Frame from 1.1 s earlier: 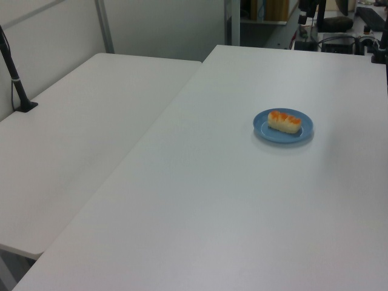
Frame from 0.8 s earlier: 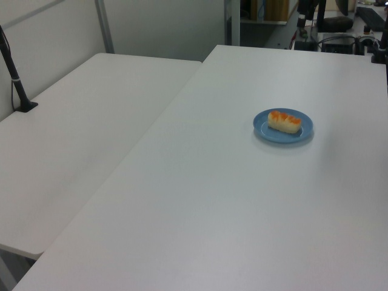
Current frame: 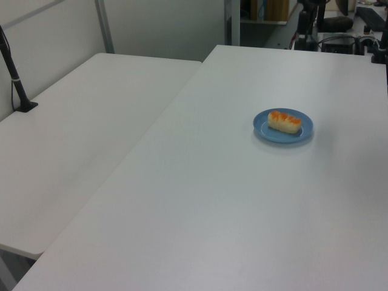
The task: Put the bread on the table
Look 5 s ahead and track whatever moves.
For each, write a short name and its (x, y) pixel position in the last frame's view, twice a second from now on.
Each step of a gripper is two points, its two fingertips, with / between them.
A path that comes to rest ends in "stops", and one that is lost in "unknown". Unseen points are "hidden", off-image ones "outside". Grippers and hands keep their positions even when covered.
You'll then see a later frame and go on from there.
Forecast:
bread with orange top: (284, 122) (284, 122) (284, 122) (284, 122) (284, 118) (292, 78) (309, 71) (306, 84) stops
gripper: (308, 37)/(301, 47) (301, 71)/(291, 81) (291, 96)/(281, 108) (282, 113)/(271, 125) (278, 114)/(272, 121) (287, 74)/(283, 81) (303, 69)/(301, 76) (299, 80)/(297, 88) (300, 63)/(294, 74) (302, 41)/(287, 49) (311, 30)/(296, 38)

